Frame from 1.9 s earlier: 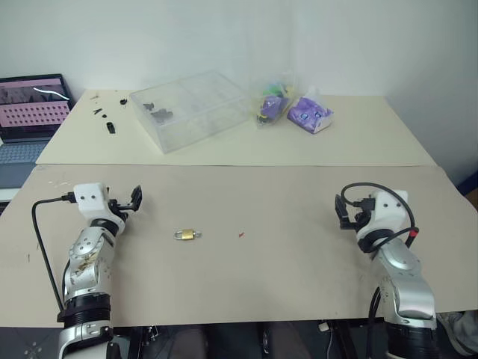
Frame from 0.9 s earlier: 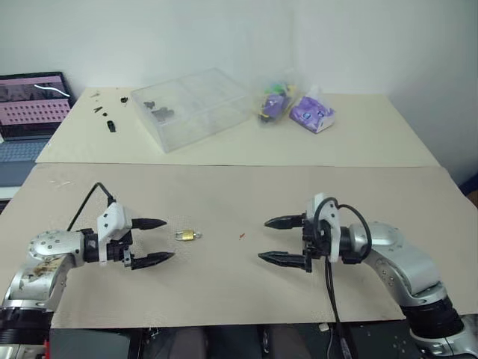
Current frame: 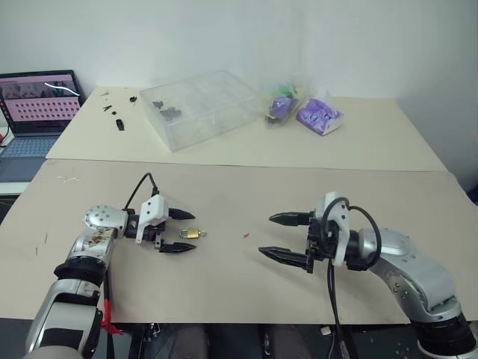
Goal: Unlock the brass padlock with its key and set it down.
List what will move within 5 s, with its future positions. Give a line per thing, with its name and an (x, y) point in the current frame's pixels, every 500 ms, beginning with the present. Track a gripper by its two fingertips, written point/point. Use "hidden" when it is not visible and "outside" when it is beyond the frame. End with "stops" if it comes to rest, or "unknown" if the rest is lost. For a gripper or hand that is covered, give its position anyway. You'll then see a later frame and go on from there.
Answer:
brass padlock: (190, 233) (190, 231) (193, 229) (205, 200) (209, 205) (213, 210) (217, 212) (217, 212) (217, 212) (217, 209) (216, 209)
small silver key: (203, 233) (203, 231) (205, 229) (218, 201) (223, 206) (228, 211) (232, 214) (232, 214) (232, 214) (230, 211) (229, 210)
left gripper: (195, 218)/(196, 247) (197, 225)/(199, 236) (199, 224)/(202, 234) (211, 195)/(213, 208) (216, 200)/(217, 213) (221, 204)/(222, 217) (224, 206)/(226, 220) (225, 206)/(226, 220) (225, 206)/(226, 220) (224, 203)/(224, 218) (224, 203)/(224, 216)
right gripper: (269, 218)/(258, 249) (273, 212)/(261, 242) (280, 206)/(266, 236) (258, 187)/(258, 217) (249, 195)/(249, 215) (239, 203)/(240, 213) (234, 208)/(235, 212) (234, 210)/(235, 213) (234, 211)/(234, 215) (225, 216)/(225, 218) (230, 201)/(230, 215)

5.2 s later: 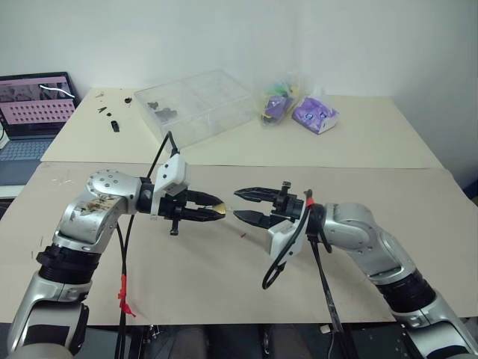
right gripper: (234, 193)/(233, 212) (223, 198)/(225, 216) (226, 200)/(228, 217) (226, 204)/(227, 208) (227, 204)/(227, 208) (225, 203)/(226, 214) (223, 203)/(226, 218) (224, 203)/(226, 215) (225, 207)/(226, 210) (226, 207)/(227, 211) (223, 214)/(223, 216)

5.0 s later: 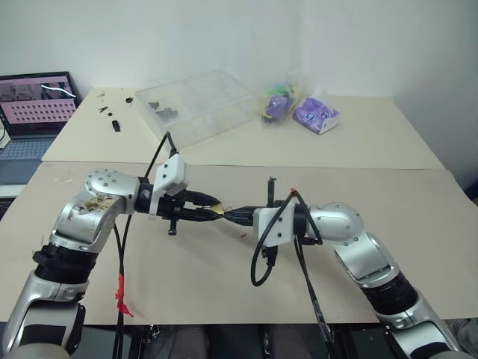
brass padlock: (214, 208) (211, 207) (209, 190) (209, 199) (206, 205) stops
small silver key: (227, 209) (225, 209) (223, 190) (223, 200) (220, 208) stops
left gripper: (221, 203)/(223, 216) (218, 201)/(220, 215) (215, 187)/(217, 197) (215, 196)/(217, 206) (213, 200)/(214, 213) (216, 202)/(216, 215) stops
right gripper: (223, 214)/(223, 216) (242, 214)/(243, 216) (252, 199)/(252, 202) (245, 203)/(245, 207) (242, 207)/(243, 212) (236, 205)/(238, 215) (226, 202)/(228, 212) (224, 203)/(226, 212) stops

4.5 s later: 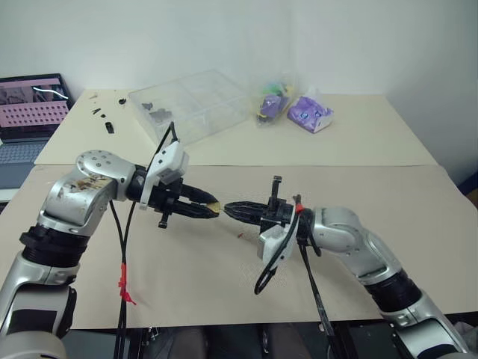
brass padlock: (210, 206) (209, 206) (208, 206) (210, 206) (212, 205) (213, 205) (211, 204) (211, 203) (215, 201) (217, 200) (218, 196)
small silver key: (224, 209) (224, 209) (223, 209) (225, 209) (227, 208) (228, 208) (227, 206) (228, 204) (231, 203) (234, 201) (234, 198)
left gripper: (217, 202)/(219, 215) (217, 202)/(218, 215) (217, 201)/(218, 215) (218, 200)/(220, 214) (220, 200)/(221, 213) (221, 200)/(223, 213) (223, 198)/(224, 215) (221, 174)/(222, 200) (208, 164)/(210, 177) (205, 179)/(205, 182) (208, 188)/(208, 191)
right gripper: (224, 206)/(224, 210) (224, 206)/(223, 210) (223, 206)/(223, 210) (222, 197)/(223, 216) (219, 197)/(221, 214) (218, 199)/(221, 214) (217, 201)/(221, 211) (218, 198)/(221, 209) (222, 197)/(225, 207) (225, 196)/(227, 206) (225, 192)/(227, 203)

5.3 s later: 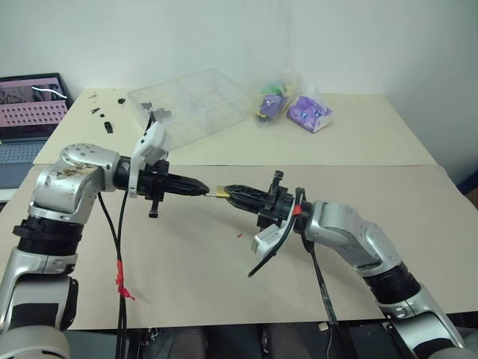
brass padlock: (217, 193) (212, 188) (215, 183) (218, 182) (224, 205) (226, 239) (228, 245) (232, 243) (235, 246) (238, 248) (240, 248)
small silver key: (234, 194) (229, 189) (231, 184) (234, 184) (239, 206) (239, 238) (242, 244) (245, 243) (247, 246) (251, 247) (252, 248)
left gripper: (209, 189)/(208, 192) (211, 186)/(210, 190) (211, 184)/(210, 188) (207, 187)/(206, 190) (197, 197)/(196, 200) (191, 230)/(189, 233) (194, 246)/(193, 249) (200, 249)/(200, 252) (204, 247)/(204, 250) stops
right gripper: (224, 188)/(226, 199) (219, 182)/(221, 194) (222, 178)/(224, 189) (225, 177)/(227, 188) (230, 201)/(233, 211) (230, 234)/(233, 242) (233, 239)/(236, 248) (237, 239)/(239, 248) (240, 237)/(243, 252) (255, 236)/(255, 257) (266, 224)/(255, 240)

